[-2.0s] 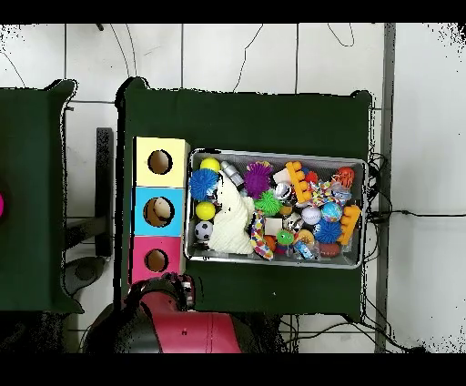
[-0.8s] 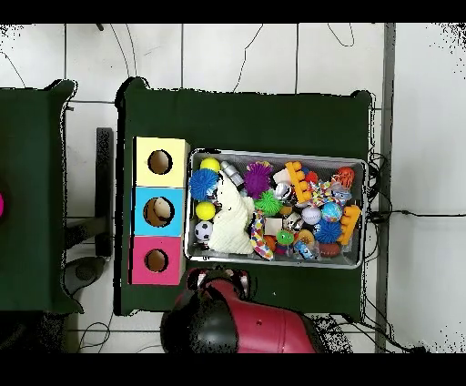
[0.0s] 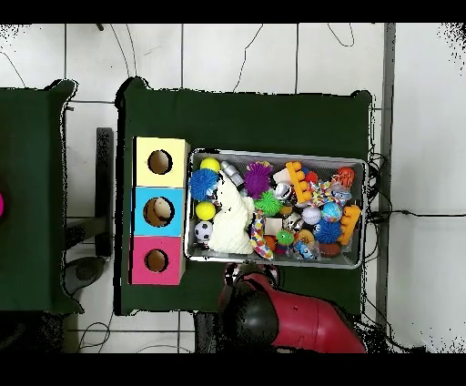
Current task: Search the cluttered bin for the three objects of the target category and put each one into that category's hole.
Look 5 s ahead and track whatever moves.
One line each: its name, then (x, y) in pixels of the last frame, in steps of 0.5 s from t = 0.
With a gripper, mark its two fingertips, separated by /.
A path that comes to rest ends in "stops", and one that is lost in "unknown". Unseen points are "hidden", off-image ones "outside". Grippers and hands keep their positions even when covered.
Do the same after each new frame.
gripper: (256, 262)/(256, 262) (280, 262)/(280, 262) (304, 263)/(306, 263) (297, 256)/(314, 257) (299, 253)/(316, 252) (302, 259)/(319, 256) (278, 251)/(292, 243) (271, 249)/(284, 240) (279, 244)/(293, 236) (284, 241)/(298, 234) (291, 234)/(305, 228)

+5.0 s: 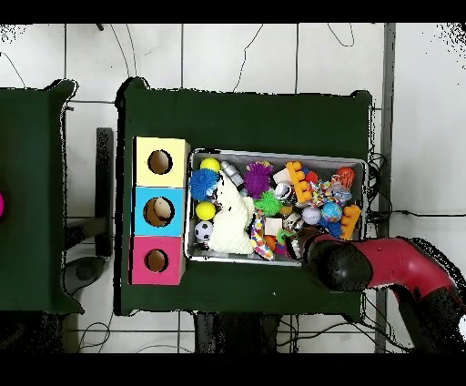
gripper: (292, 234)/(305, 228) (304, 231)/(317, 225) (306, 226)/(319, 220) (296, 220)/(309, 214) (285, 223)/(298, 217) (286, 231)/(298, 224) (289, 233)/(301, 227) (293, 239)/(306, 233) (296, 243)/(308, 237) (299, 244)/(311, 237) (306, 244)/(318, 237)

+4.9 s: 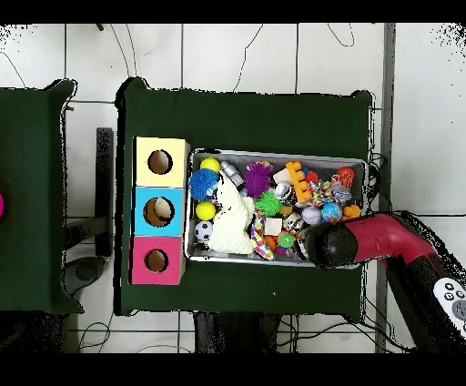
blue and white wrapped snack: hidden (305, 250) (305, 250) (305, 250) (303, 250) (299, 251) (296, 251) (293, 250) (299, 252) stops
gripper: (303, 244)/(316, 237) (311, 246)/(323, 239) (311, 253)/(323, 245) (311, 253)/(323, 245) (310, 253)/(321, 246) (314, 248)/(315, 248) (314, 248)/(314, 248) (308, 246)/(308, 246) (310, 238)/(310, 238) (312, 235)/(312, 235) (299, 238)/(299, 238)

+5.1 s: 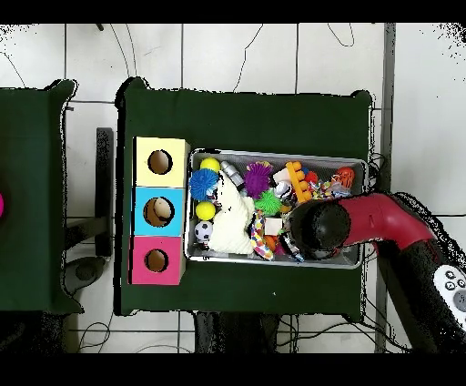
gripper: (295, 239)/(295, 239) (289, 243)/(289, 243) (285, 248)/(296, 239) (286, 248)/(297, 239) (290, 248)/(300, 239) (290, 249)/(301, 240) (292, 252)/(303, 242) (299, 252)/(310, 243) (306, 253)/(317, 244) (308, 252)/(318, 243) (310, 249)/(312, 247)

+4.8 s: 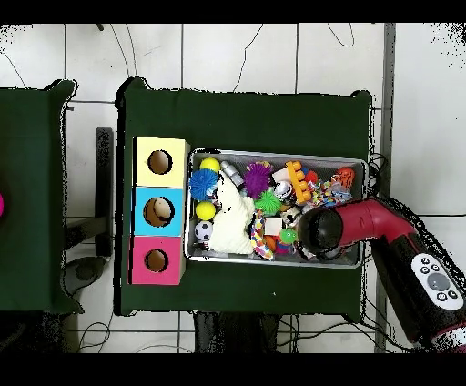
gripper: (308, 252)/(317, 244) (310, 248)/(310, 248) (310, 247)/(310, 247) (315, 249)/(315, 249) (311, 252)/(311, 252) (288, 251)/(288, 251) (266, 249)/(266, 249) (229, 237)/(229, 237) (189, 233)/(189, 233) (171, 227)/(171, 227) (171, 218)/(171, 218)

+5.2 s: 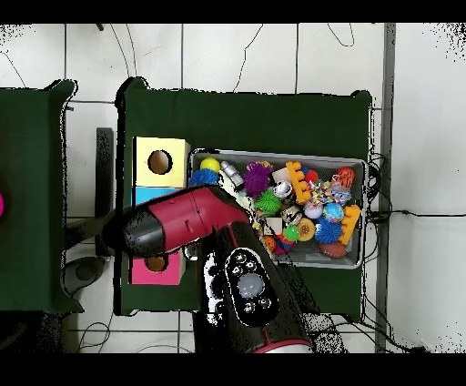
gripper: (172, 214)/(172, 214) (178, 206)/(178, 206) (179, 203)/(179, 203) (180, 199)/(180, 199) (185, 183)/(185, 183) (185, 181)/(185, 181) (182, 180)/(182, 180) (177, 186)/(177, 186) (174, 208)/(174, 208) (171, 212)/(171, 212) (168, 211)/(168, 211)

